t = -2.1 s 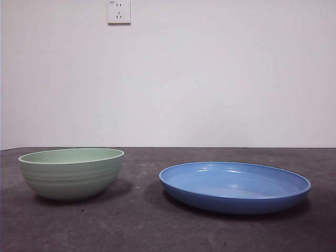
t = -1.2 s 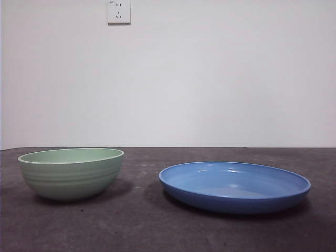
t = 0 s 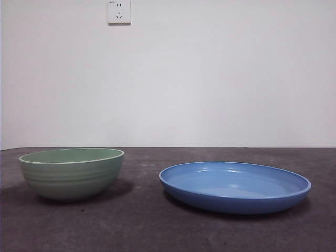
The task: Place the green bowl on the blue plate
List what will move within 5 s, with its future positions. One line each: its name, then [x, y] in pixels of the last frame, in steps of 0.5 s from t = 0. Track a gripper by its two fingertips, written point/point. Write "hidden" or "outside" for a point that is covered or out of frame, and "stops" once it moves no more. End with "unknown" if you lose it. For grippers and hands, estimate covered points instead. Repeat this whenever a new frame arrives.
green bowl: [71, 173] [71, 173] [71, 173] [71, 173] [71, 173] [71, 173] [74, 168] [131, 156] [220, 151] [233, 166] [233, 170]
left gripper: outside outside outside [2, 75]/[56, 33] [0, 141]/[55, 120] [10, 175]/[59, 163] [29, 166]/[43, 163] [87, 149]/[93, 149] [176, 146]/[181, 145] [189, 156]/[195, 155] outside

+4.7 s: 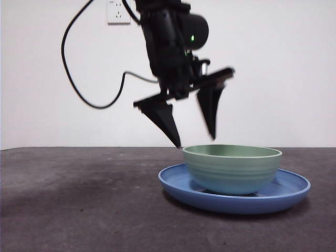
green bowl: [233, 170] [233, 170] [233, 170] [233, 170] [233, 170] [233, 170] [233, 170] [235, 170] [214, 154] [172, 163] [157, 171]
blue plate: [235, 188] [235, 188] [235, 188] [235, 188] [235, 188] [235, 188] [235, 188] [237, 189] [214, 171] [170, 182] [155, 191]
right gripper: outside outside outside outside [304, 103]/[333, 126] [286, 155]/[314, 174] [279, 168]/[296, 179] [286, 183]/[295, 185] [266, 170]/[272, 169] [229, 177]/[235, 176] [210, 178]/[230, 187]

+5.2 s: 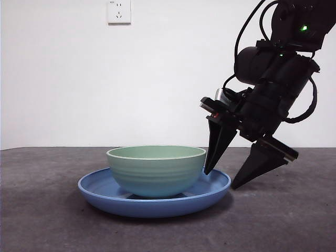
right gripper: [206, 174]/[233, 188] [234, 71]/[279, 97] outside outside outside outside outside outside outside outside outside

